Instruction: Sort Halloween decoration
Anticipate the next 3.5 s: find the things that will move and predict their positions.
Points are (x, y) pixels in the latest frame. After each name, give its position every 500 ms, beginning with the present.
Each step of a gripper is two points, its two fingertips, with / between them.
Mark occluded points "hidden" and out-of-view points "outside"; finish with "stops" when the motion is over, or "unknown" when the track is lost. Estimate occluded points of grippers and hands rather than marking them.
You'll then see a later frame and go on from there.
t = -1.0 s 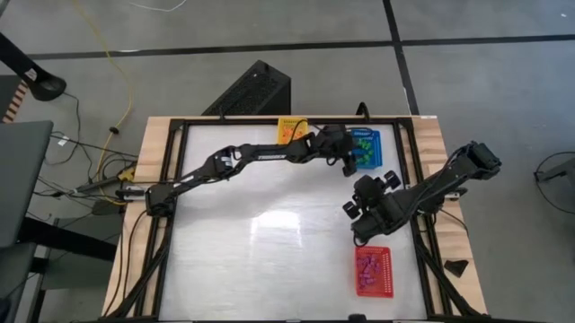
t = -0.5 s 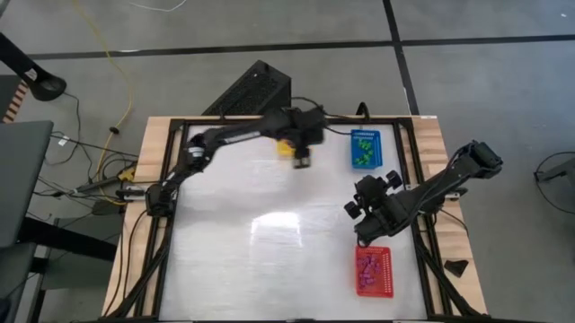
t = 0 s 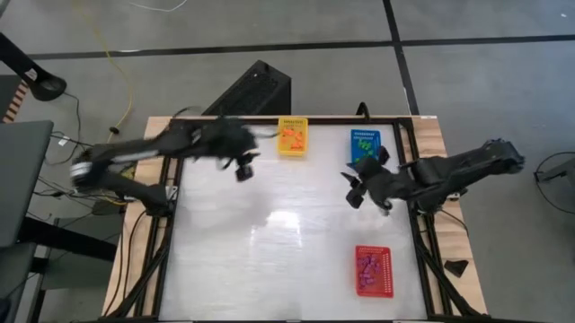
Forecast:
robot's left gripper: (258, 146)/(259, 151) (235, 174)/(235, 176) (224, 175)/(224, 176) (227, 179)/(227, 180) stops
robot's right gripper: (343, 173)/(349, 164) (332, 190)/(332, 180) (349, 180)/(350, 172) (348, 183)/(349, 176) (348, 189)/(350, 182) stops

